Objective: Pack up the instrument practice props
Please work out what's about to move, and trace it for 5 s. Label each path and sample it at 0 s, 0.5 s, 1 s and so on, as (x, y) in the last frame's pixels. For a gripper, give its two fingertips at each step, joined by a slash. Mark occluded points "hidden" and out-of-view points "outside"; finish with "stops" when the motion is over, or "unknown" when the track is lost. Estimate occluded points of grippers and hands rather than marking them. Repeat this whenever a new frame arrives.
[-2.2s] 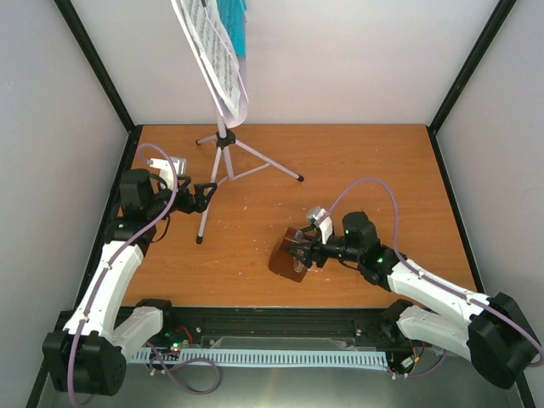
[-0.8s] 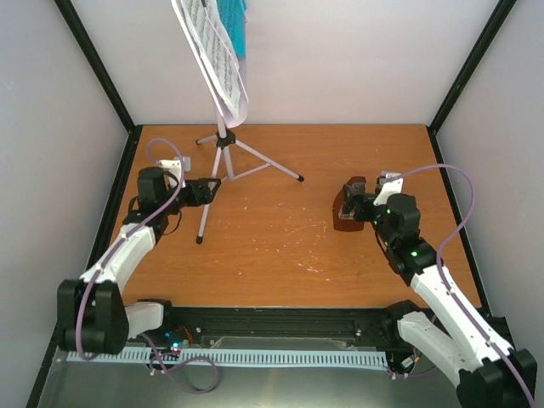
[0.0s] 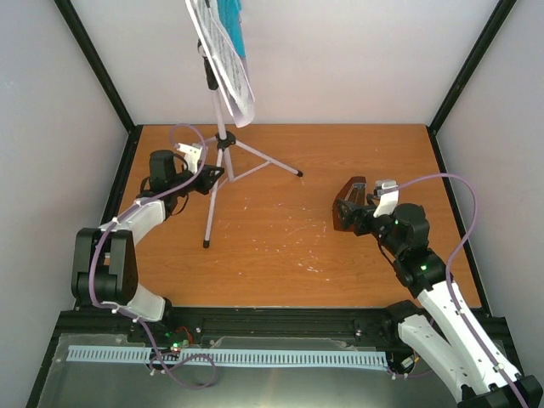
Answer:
pink tripod music stand: (230, 111) (241, 134) (250, 148) (251, 149) (260, 142) (269, 136) (272, 127) (264, 115) stops
blue sheet music: (230, 19) (240, 37) (259, 49) (261, 50) (292, 50) (324, 49) (340, 48) (327, 46) stops
white sheet music: (223, 51) (239, 79) (245, 96) (247, 98) (243, 89) (238, 80) (227, 68) (207, 53) stops
robot's left gripper: (220, 169)/(222, 170) (231, 201)/(233, 202) (241, 219)/(243, 221) (243, 220)/(244, 222) (242, 215)/(246, 219) (209, 158)/(233, 173) (175, 156)/(206, 161) (160, 160)/(194, 161) (160, 165)/(194, 166) (216, 189)/(236, 195) (215, 189)/(231, 191)
robot's right gripper: (338, 200)/(367, 196) (318, 203)/(341, 191) (280, 191)/(290, 168) (244, 177)/(249, 153) (235, 170)/(236, 164) (258, 161)/(262, 156) (272, 141)/(279, 140) (263, 132)/(271, 132) (250, 162)/(286, 152) (326, 162)/(357, 158) (280, 150)/(293, 135)

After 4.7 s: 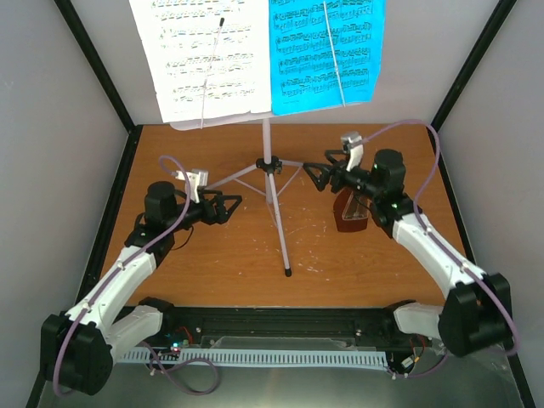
pink tripod music stand: (264, 115) (269, 114) (275, 114) (279, 112) (283, 109) stops
blue sheet music: (326, 46) (332, 48) (338, 50) stops
white sheet music: (207, 53) (211, 51) (216, 50) (221, 47) (225, 43) (229, 40) stops
robot's left gripper: (221, 193)/(240, 198) (217, 190)/(233, 193) (218, 190)/(234, 193) (215, 190)/(233, 193) (208, 182)/(226, 189) (199, 151)/(218, 163) (232, 112)/(246, 128) (243, 95)/(252, 112) (244, 95)/(252, 111) (244, 94)/(251, 108) (268, 83)/(274, 94)
robot's right gripper: (304, 165)/(324, 153) (265, 141)/(273, 126) (258, 131)/(259, 127) (282, 127)/(286, 123) (266, 129)/(281, 120) (304, 160)/(330, 151) (412, 122)/(439, 134) (404, 106)/(410, 106) (378, 107)/(382, 107) (374, 105)/(378, 105) (369, 86)/(373, 85)

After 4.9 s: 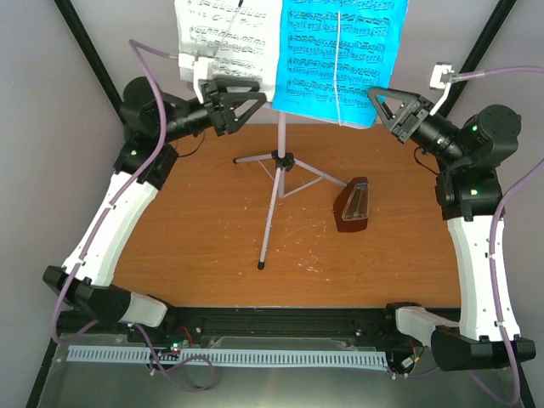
blue sheet music: (339, 53) (341, 52) (342, 51) (343, 51) (385, 51) (454, 65) (434, 124) (389, 211) (391, 234) (393, 246) (393, 247)
robot's left gripper: (259, 86)/(265, 97) (321, 64)/(327, 77) (341, 64)/(345, 72) (346, 66)/(346, 66) (346, 66)/(346, 67) (344, 63)/(347, 72) (332, 91)/(334, 112) (308, 137)/(311, 162) (271, 145)/(282, 162) (257, 140)/(272, 156) (224, 137)/(243, 147)
robot's right gripper: (369, 91)/(373, 90) (365, 59)/(369, 57) (361, 54)/(364, 53) (362, 53)/(364, 53) (382, 51)/(383, 51) (491, 89)/(493, 89) (424, 163)/(424, 163) (392, 231)/(393, 232) (391, 252)/(392, 252) (391, 256)/(396, 264) (400, 232)/(418, 254)

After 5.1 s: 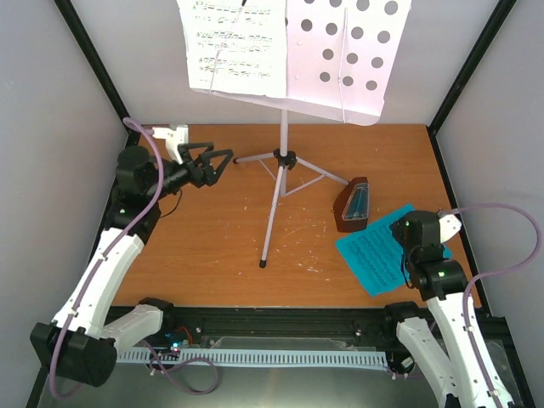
robot's left gripper: (212, 144)/(230, 151) (175, 142)/(189, 142) (172, 78)/(184, 85) (185, 59)/(196, 67) (196, 50)/(205, 58) (202, 48)/(211, 56) (203, 46)/(211, 54) (212, 44)/(220, 52) (220, 40)/(226, 46) (225, 40)/(228, 42) (226, 42)/(226, 42)
robot's right gripper: (406, 217)/(425, 239) (301, 225)/(323, 221) (241, 137)/(261, 125) (268, 60)/(294, 55) (268, 62)/(293, 60) (264, 64)/(289, 63) (261, 60)/(279, 59) (256, 55)/(266, 54) (261, 50)/(262, 50) stops

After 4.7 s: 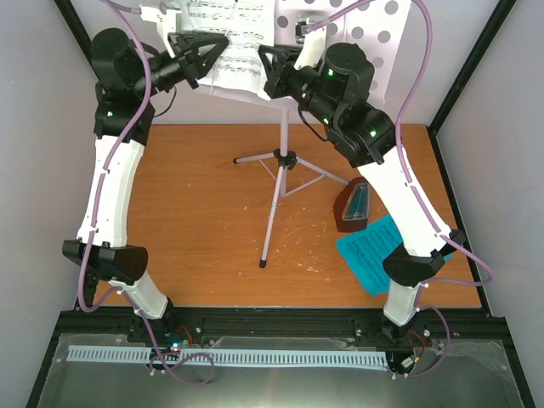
white sheet music: (228, 37) (236, 37) (261, 45) (303, 68) (283, 112) (266, 194) (341, 179) (375, 196) (387, 215) (394, 231) (397, 244)
robot's left gripper: (226, 41)/(227, 41) (225, 42)/(226, 42) (224, 41)/(225, 41) (224, 39)/(225, 40) (219, 39)/(229, 48) (179, 85)/(203, 94) (185, 124)/(210, 127) (185, 132)/(211, 134) (191, 148)/(218, 151) (194, 160)/(220, 163) (207, 172)/(229, 177)
robot's right gripper: (262, 49)/(263, 49) (265, 55)/(266, 55) (306, 51)/(307, 51) (351, 93)/(352, 92) (309, 166)/(309, 166) (298, 220)/(299, 219) (370, 192)/(371, 192) (388, 227)/(388, 228) (390, 248)/(391, 249) (390, 259)/(390, 260) (398, 240)/(406, 268)

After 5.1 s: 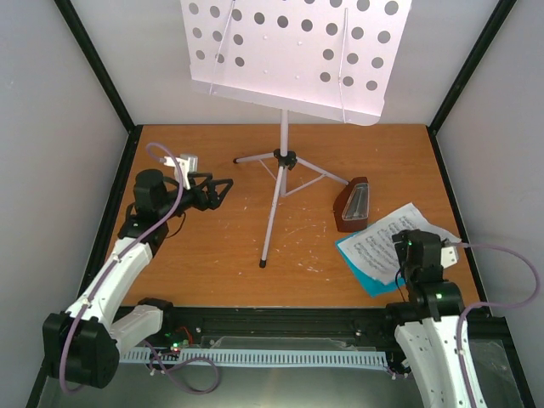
pink tripod music stand: (289, 105) (289, 105) (289, 105) (282, 110) (266, 119) stops
robot's left gripper: (213, 176)/(232, 182) (259, 204)/(275, 211) (274, 182)/(286, 186) (274, 187)/(277, 188) (256, 202)/(263, 206) (244, 194)/(265, 201) (211, 177)/(237, 182) (203, 179)/(231, 184) stops
robot's right gripper: (405, 232)/(413, 261) (357, 208)/(373, 223) (346, 211)/(359, 217) (336, 211)/(347, 214) (321, 212)/(333, 212) (295, 200)/(310, 198) (274, 188)/(284, 188) (270, 182)/(274, 182) (273, 182)/(275, 181) (274, 183)/(276, 181) (274, 183)/(277, 175)

